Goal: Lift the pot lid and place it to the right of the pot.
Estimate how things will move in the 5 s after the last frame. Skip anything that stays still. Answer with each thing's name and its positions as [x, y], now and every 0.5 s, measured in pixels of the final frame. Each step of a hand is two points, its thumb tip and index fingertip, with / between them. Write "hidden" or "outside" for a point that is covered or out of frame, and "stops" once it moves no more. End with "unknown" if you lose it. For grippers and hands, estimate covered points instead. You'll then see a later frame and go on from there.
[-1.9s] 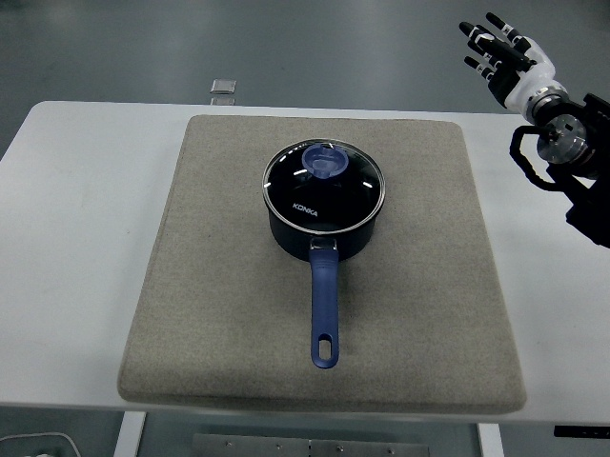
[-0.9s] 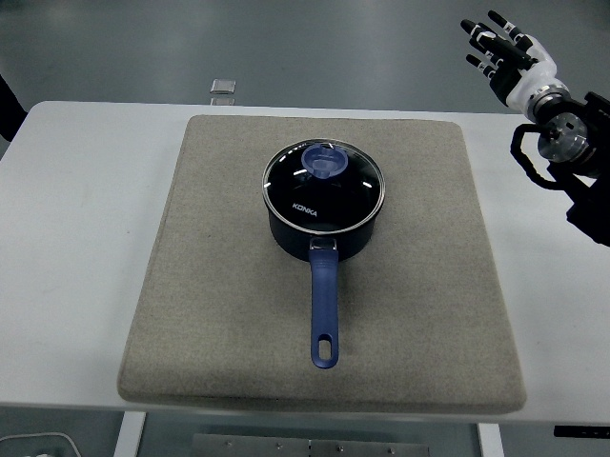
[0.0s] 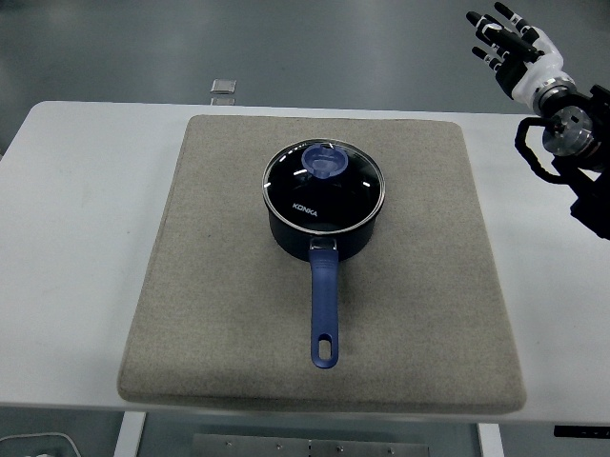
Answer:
white and black robot hand: [469, 15]/[497, 5] [474, 15]/[502, 6] [471, 20]/[499, 7] outside outside [378, 46]/[353, 10] [352, 111]/[306, 45] [346, 149]/[289, 92] [350, 169]/[284, 125] [355, 177]/[285, 142] [356, 179]/[288, 146]

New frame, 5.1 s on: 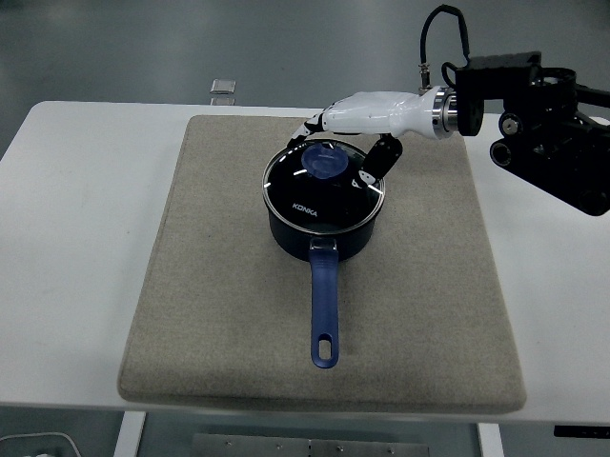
glass pot lid with blue knob: [323, 186] [323, 186] [322, 186] [317, 186] [318, 186] [321, 189] [322, 189] [325, 189] [326, 172] [362, 122] [417, 98]
white and black robot hand: [356, 179]/[288, 147] [357, 178]/[290, 146] [357, 187]/[291, 150] [348, 188]/[286, 155] [344, 186]/[286, 159] [342, 185]/[292, 162] [342, 184]/[293, 162] [344, 182]/[295, 162] [344, 166]/[296, 145] [366, 120]/[336, 99] [417, 96]/[393, 74]

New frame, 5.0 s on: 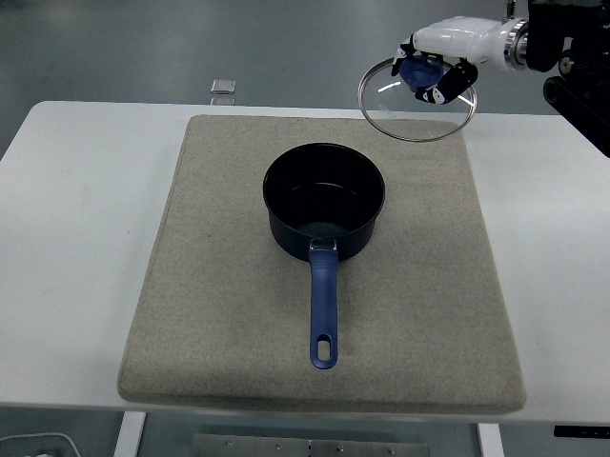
glass pot lid with blue knob: [417, 98] [434, 130] [447, 156] [449, 167] [447, 173] [445, 174] [438, 176] stops
white and black robot hand: [417, 96]/[393, 74] [434, 127]/[410, 108] [446, 152]/[423, 133] [448, 164]/[426, 145] [447, 170]/[425, 151] [445, 171]/[424, 152] [443, 182]/[414, 138] [443, 169]/[412, 117] [435, 99]/[409, 49] [447, 4]/[429, 0] outside

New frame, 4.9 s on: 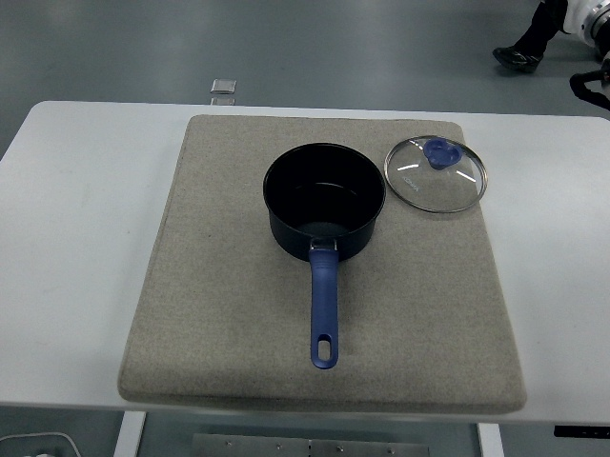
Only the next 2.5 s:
white and black robot hand: outside [479, 2]/[505, 0] [469, 38]/[479, 31] [446, 26]/[465, 20] [449, 29]/[467, 22] [453, 32]/[471, 27]

